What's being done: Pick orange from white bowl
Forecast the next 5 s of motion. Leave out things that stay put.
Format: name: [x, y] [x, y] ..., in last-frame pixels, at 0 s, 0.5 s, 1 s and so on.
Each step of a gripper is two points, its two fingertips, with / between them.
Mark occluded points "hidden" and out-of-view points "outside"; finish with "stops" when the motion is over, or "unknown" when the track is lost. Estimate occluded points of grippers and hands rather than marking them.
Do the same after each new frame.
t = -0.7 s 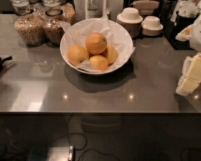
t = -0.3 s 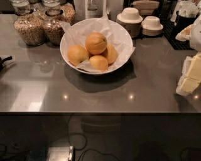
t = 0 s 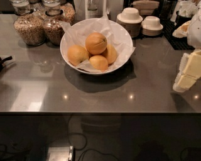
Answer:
robot gripper: [177, 89]/[173, 35] [162, 75]/[151, 21] [147, 61]/[132, 10] [133, 50]/[116, 3] [118, 43]/[105, 3] [110, 47]/[100, 9] [102, 51]/[95, 16] [96, 54]/[91, 22] [95, 57]/[92, 28] [94, 58]/[92, 33] [91, 56]/[92, 35]

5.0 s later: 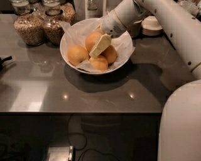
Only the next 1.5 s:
orange: [96, 43] [96, 43] [93, 41] [90, 40]
robot gripper: [91, 56]/[92, 35] [90, 53]/[92, 35] [88, 52]/[90, 32] [84, 51]/[86, 28]

